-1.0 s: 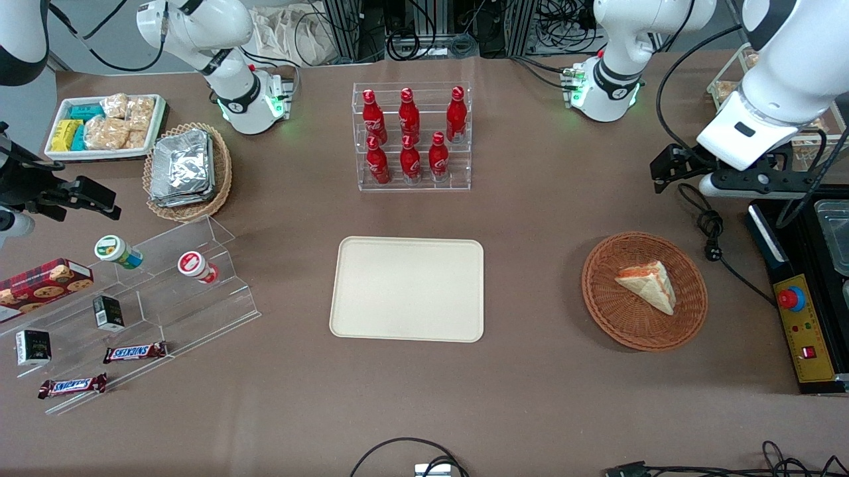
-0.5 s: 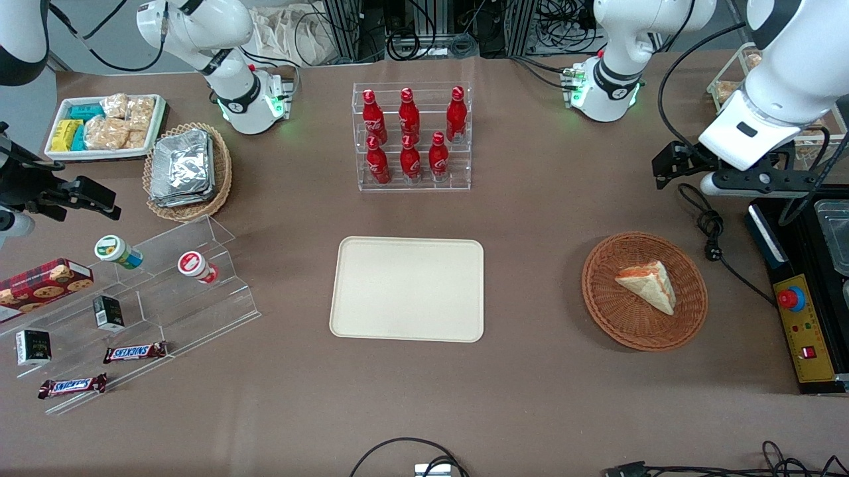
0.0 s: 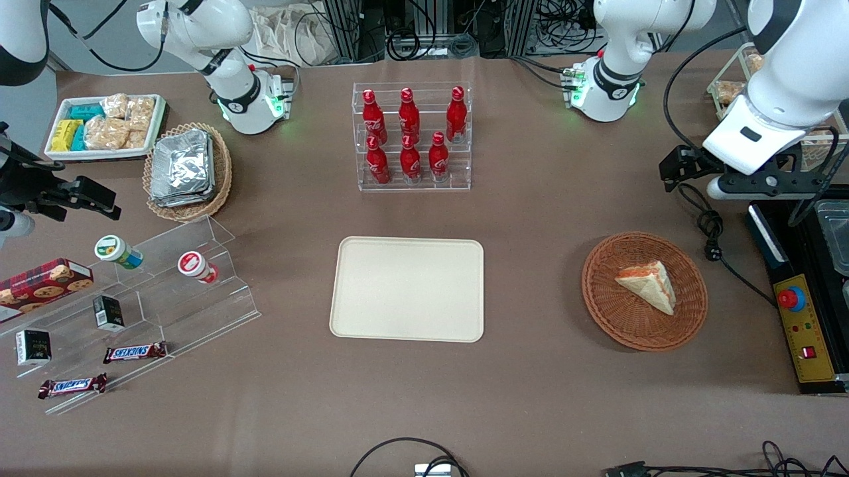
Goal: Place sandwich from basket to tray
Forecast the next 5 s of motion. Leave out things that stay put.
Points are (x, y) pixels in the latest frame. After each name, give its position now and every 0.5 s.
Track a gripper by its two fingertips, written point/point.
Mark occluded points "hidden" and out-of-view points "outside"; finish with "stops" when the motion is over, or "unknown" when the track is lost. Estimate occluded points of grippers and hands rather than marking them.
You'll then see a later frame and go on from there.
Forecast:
triangular sandwich: (647, 285) (647, 285) (647, 285) (647, 285) (647, 285) (647, 287) (653, 289) (660, 283) (622, 270) (542, 265) (480, 285)
gripper: (668, 188)/(724, 188) (661, 212)/(712, 206) (647, 264)/(681, 241) (644, 280)/(671, 255) (637, 290)/(660, 265) (635, 291)/(652, 271) (645, 287)/(652, 278) (665, 270)/(671, 266) (623, 242)/(633, 240) (536, 223)/(546, 224) (471, 251)/(479, 252)

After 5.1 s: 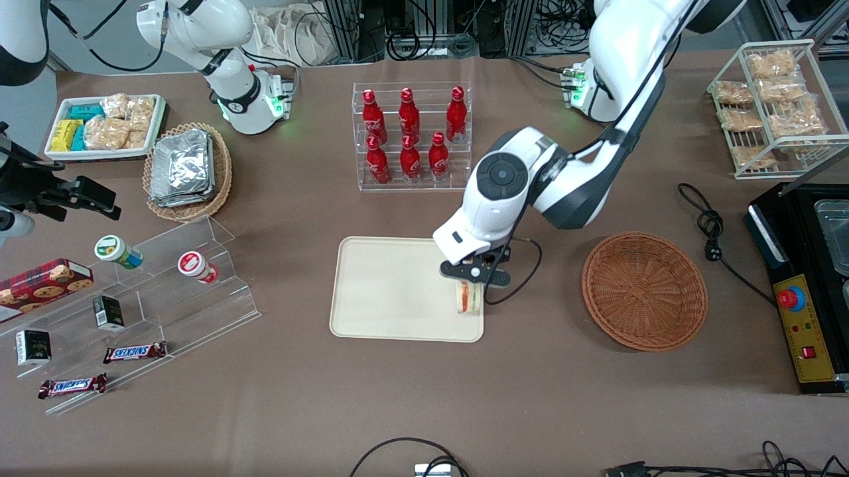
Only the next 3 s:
gripper: (467, 262)/(475, 264) (455, 277)/(462, 278) (454, 279)/(463, 280) (442, 277)/(476, 283) (465, 278)/(508, 280) (567, 267)/(618, 265) (646, 239)/(699, 233)

